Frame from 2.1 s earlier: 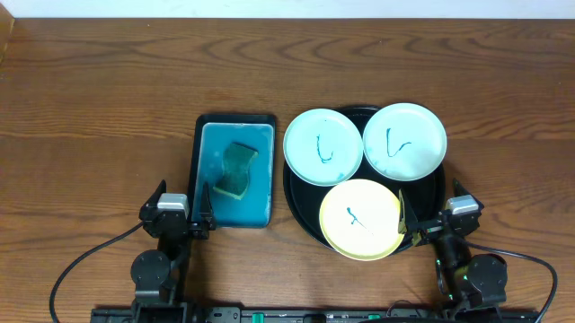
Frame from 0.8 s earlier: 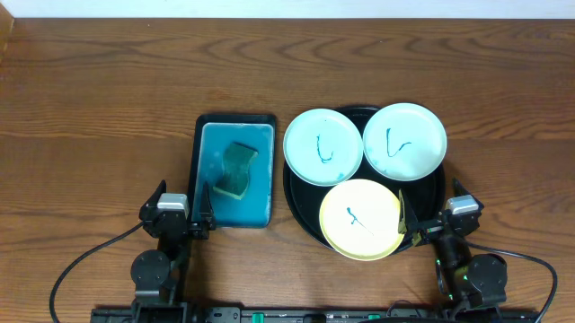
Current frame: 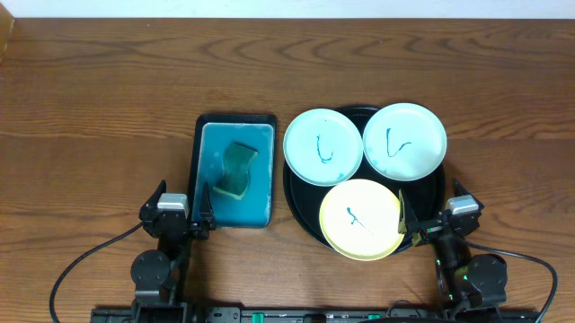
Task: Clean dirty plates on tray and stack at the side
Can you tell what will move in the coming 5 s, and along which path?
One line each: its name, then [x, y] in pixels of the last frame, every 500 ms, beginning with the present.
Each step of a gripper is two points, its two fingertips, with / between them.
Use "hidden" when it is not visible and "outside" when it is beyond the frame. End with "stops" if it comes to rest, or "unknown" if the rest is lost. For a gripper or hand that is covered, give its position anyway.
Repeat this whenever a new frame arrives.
robot's left gripper: [165, 182]/[204, 184] [165, 182]/[204, 184] [165, 183]/[204, 184] [168, 190]/[205, 189] [165, 187]/[203, 185] [166, 193]/[205, 191] [178, 162]/[215, 161] [213, 159]/[236, 162] [226, 170]/[244, 173] [234, 171]/[236, 171] [226, 170]/[244, 173]
robot's right gripper: [401, 190]/[448, 181] [401, 190]/[448, 181] [401, 190]/[449, 181] [404, 194]/[450, 188] [408, 188]/[456, 185] [404, 176]/[453, 173] [397, 177]/[444, 172] stops

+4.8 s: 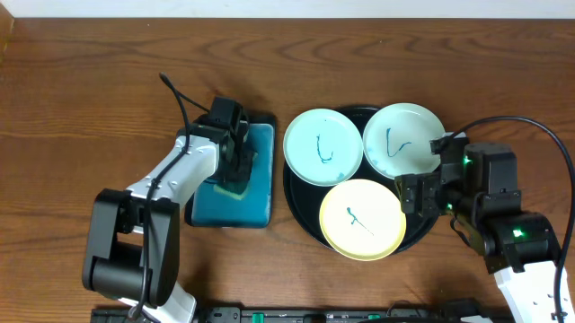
green and yellow sponge: [235, 170] [235, 170] [235, 170] [235, 174] [235, 175] [235, 175] [234, 174] [235, 169] [236, 156] [235, 143] [234, 139]
robot's left gripper: [232, 171]/[238, 172] [228, 169]/[243, 172] [235, 170]/[237, 171] [234, 174]/[236, 175] [234, 175]/[236, 176] [233, 179]/[235, 179] [230, 171]/[232, 171] [233, 169]/[235, 169] [234, 146]/[237, 146] [232, 136]/[234, 136] [233, 139]/[235, 139]
robot's right gripper: [396, 180]/[443, 175] [396, 181]/[442, 176] [396, 182]/[442, 177] [394, 197]/[439, 194] [394, 203]/[439, 201] [394, 203]/[439, 201] [394, 200]/[438, 198] [392, 200]/[435, 198] [386, 207]/[421, 208] [381, 201]/[413, 202] [384, 204]/[400, 205]

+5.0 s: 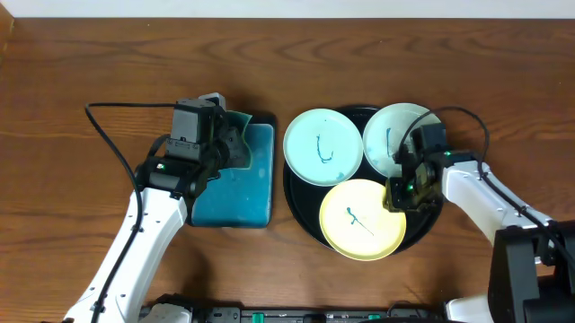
green and yellow sponge: [234, 139] [234, 140] [234, 142] [231, 140] [231, 141] [241, 160] [250, 175] [257, 176] [261, 172] [261, 166] [265, 170]
yellow plate: [362, 220] [354, 210] stops
pale blue plate with U-shaped stain: [323, 147] [322, 127] stops
robot's left gripper: [233, 139]/[235, 139] [233, 140]/[235, 140] [232, 145]/[234, 145] [230, 140]/[233, 140] [228, 140]/[230, 140] [235, 160]/[237, 159] [246, 170]/[248, 171] [258, 175]/[260, 176] [260, 168]/[263, 168] [259, 162]/[262, 163] [255, 167]/[257, 167]
robot's right gripper: [384, 204]/[400, 205] [390, 209]/[390, 209] stops

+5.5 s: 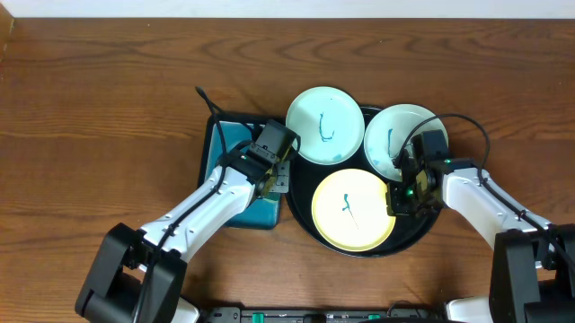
green and yellow sponge: [271, 177] [268, 170] [342, 176] [346, 197] [342, 204] [341, 200] [347, 202] [351, 217] [316, 183] [260, 175] [248, 176]
yellow plate: [354, 210] [354, 210] [349, 208] [346, 207] [344, 206] [344, 206] [344, 206] [344, 206] [343, 206] [342, 206] [354, 196]
pale blue plate with U-shaped stain: [325, 126] [326, 126] [330, 122] [333, 120] [335, 119] stops
pale blue plate with V-shaped stain: [406, 143] [406, 143] [409, 145] [410, 148] [411, 149] stops
robot's left gripper: [268, 173]/[270, 174] [269, 168]/[271, 169] [337, 174]/[339, 175] [350, 211]/[352, 211] [328, 200]/[330, 201] [351, 214]/[353, 215] [324, 186]/[326, 187] [348, 215]/[351, 216] [315, 166]/[317, 166] [249, 164]/[251, 164] [247, 176]/[249, 176]

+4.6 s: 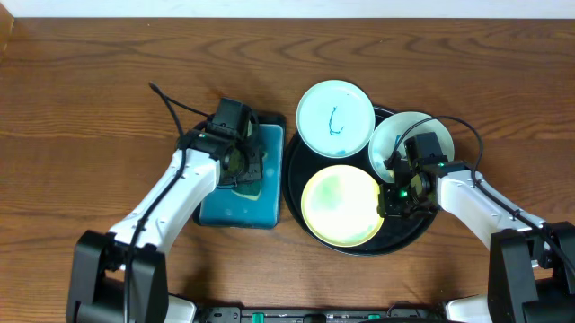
yellow plate: [342, 205] [357, 193] [366, 184] [355, 174] [367, 164] [379, 153] [431, 151] [509, 155] [517, 166] [510, 167] [505, 165]
robot's right gripper: [378, 210]/[378, 210] [392, 194]/[392, 194] [411, 173]/[411, 173] [390, 161]/[390, 161] [385, 155]/[385, 155] [399, 154]/[399, 154] [462, 152]/[462, 152] [545, 182]/[545, 182] [537, 204]/[537, 204] [532, 199]/[532, 199] [514, 179]/[522, 196]

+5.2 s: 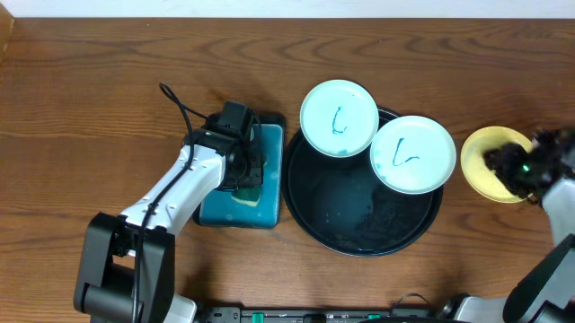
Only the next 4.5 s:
green and yellow sponge: [248, 179] [248, 179] [248, 179] [248, 179] [254, 169] [261, 160] [256, 166] [247, 171] stops
pale blue plate with V-shaped stain: [413, 154] [412, 154] [404, 162] [378, 191] [353, 200] [347, 198] stops
robot's left gripper: [246, 178]/[248, 178] [246, 178]/[248, 178] [246, 178]/[248, 178] [246, 178]/[248, 178] [246, 178]/[248, 178] [283, 165]/[285, 165] [240, 157]/[242, 157] [243, 171]/[245, 171] [236, 156]/[239, 156] [238, 168]/[241, 168]
robot's right gripper: [484, 153]/[497, 168] [436, 156]/[455, 161] [448, 163]/[448, 163] [414, 193]/[414, 193] [386, 196]/[386, 196] stops

